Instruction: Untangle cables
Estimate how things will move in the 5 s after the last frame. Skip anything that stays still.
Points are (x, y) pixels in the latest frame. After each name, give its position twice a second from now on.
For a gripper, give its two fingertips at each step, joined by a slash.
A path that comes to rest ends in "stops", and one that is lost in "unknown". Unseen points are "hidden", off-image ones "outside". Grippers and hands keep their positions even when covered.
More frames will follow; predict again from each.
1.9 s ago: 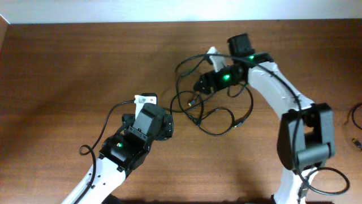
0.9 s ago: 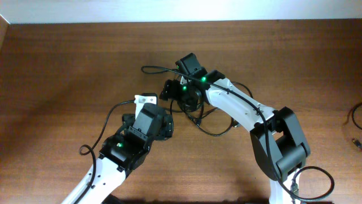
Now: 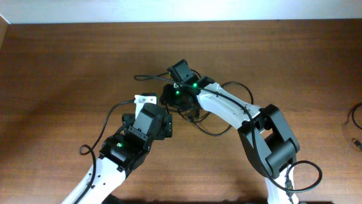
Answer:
short black cable: (203, 112) (206, 109) (234, 93) (233, 93) (232, 93) (232, 93) (232, 93) (234, 93) stops
long black cable: (205, 109) (208, 100) (244, 63) (231, 52) (268, 68) (274, 111) (280, 120) (296, 121) (298, 121) (300, 116) (314, 111)
robot's right gripper: (160, 99)/(171, 102) (179, 87)/(179, 87) outside outside outside outside (252, 91)/(271, 89) (212, 116)/(224, 109) (218, 117)/(228, 112) (212, 106)/(212, 106) (285, 36)/(285, 36)

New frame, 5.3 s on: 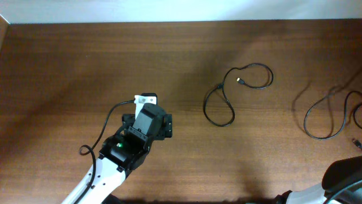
short black cable: (236, 92) (236, 92) (236, 92) (258, 85) (294, 74) (330, 62) (328, 74) (317, 75) (312, 74) stops
robot's right gripper: outside outside (253, 57)/(276, 63) (222, 82)/(231, 85) (245, 62)/(245, 62) (361, 27)/(361, 27) (342, 52)/(343, 52) (294, 59)/(318, 62) (297, 87)/(326, 93) (283, 102)/(308, 110) (283, 102)/(308, 110)

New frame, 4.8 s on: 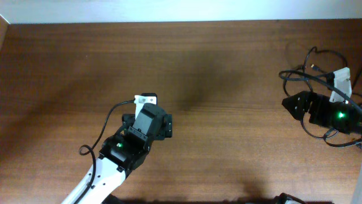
robot's left gripper: (137, 116)/(166, 117) (137, 116)/(166, 117) (127, 124)/(157, 124) (108, 123)/(135, 119) (110, 122)/(140, 126) stops
robot's right gripper: (283, 102)/(308, 110) (283, 102)/(308, 110) (283, 102)/(308, 110) (283, 102)/(307, 110) (283, 102)/(307, 110) (283, 102)/(307, 110) (283, 102)/(307, 110) (283, 102)/(307, 110) (304, 81)/(339, 82) (267, 103)/(300, 89) (255, 124)/(286, 114)

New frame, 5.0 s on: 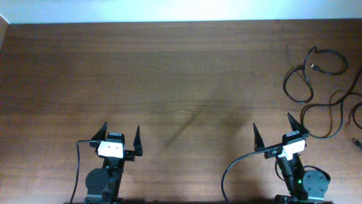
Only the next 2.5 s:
robot's right gripper: (255, 124)/(286, 114) (260, 123)/(289, 122) stops

